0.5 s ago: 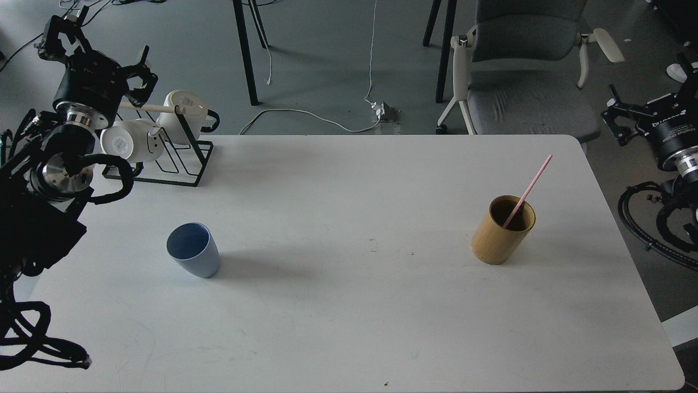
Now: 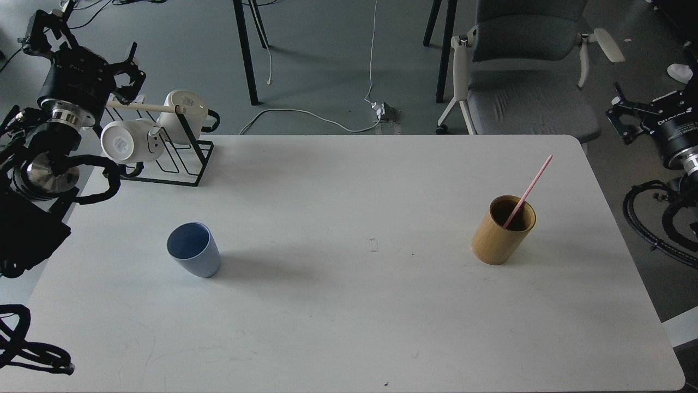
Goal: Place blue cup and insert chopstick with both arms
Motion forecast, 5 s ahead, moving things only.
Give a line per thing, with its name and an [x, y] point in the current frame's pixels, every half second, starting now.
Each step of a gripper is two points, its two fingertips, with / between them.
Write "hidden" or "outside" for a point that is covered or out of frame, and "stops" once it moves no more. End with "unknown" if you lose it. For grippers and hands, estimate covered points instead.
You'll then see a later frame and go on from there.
blue cup: [193, 250] [193, 250] [193, 250] [193, 250] [193, 250] [193, 250] [204, 232] [304, 198] [385, 245] [379, 243] [376, 255]
robot's left gripper: [89, 8]/[142, 47] [160, 29]/[160, 73] [150, 151]/[116, 143] [166, 209]/[139, 192] [180, 229]/[168, 221] [179, 233]/[173, 229] [180, 221]/[179, 221] [279, 173]/[279, 173] [381, 226]/[381, 226] [369, 217]/[368, 216] [367, 233]/[364, 228]
robot's right gripper: [685, 53]/[623, 81] outside/[645, 67] outside/[648, 84] outside/[649, 84] outside/[653, 84] outside/[653, 84] outside/[658, 79] outside/[680, 25] outside outside/[670, 3] outside/[669, 5]

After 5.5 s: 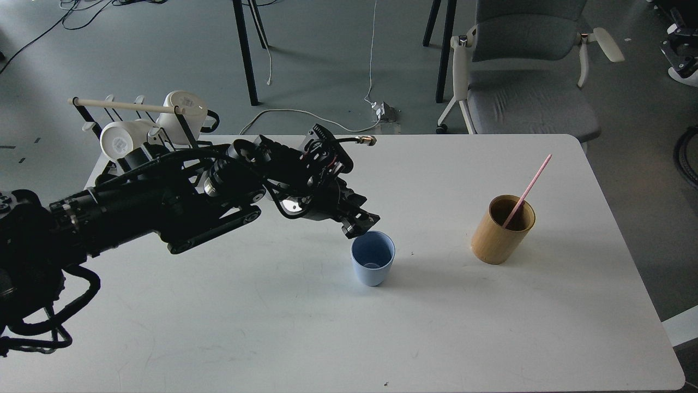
pink chopstick: [521, 202] [521, 202] [521, 202] [521, 202] [526, 190] [533, 174] [543, 123] [424, 130] [385, 178] [371, 220] [367, 224]
robot's left gripper: [371, 229]/[354, 200] [373, 4]/[350, 36] outside outside/[194, 9] stops
robot's right gripper: outside/[677, 7] outside/[697, 10] [643, 67]/[657, 101] [551, 173]/[576, 174] [525, 180]/[535, 180] [524, 176]/[524, 176] [564, 80]/[564, 79] [432, 72]/[433, 72] [379, 151]/[379, 151] [371, 175]/[377, 173] [373, 148]/[404, 142]

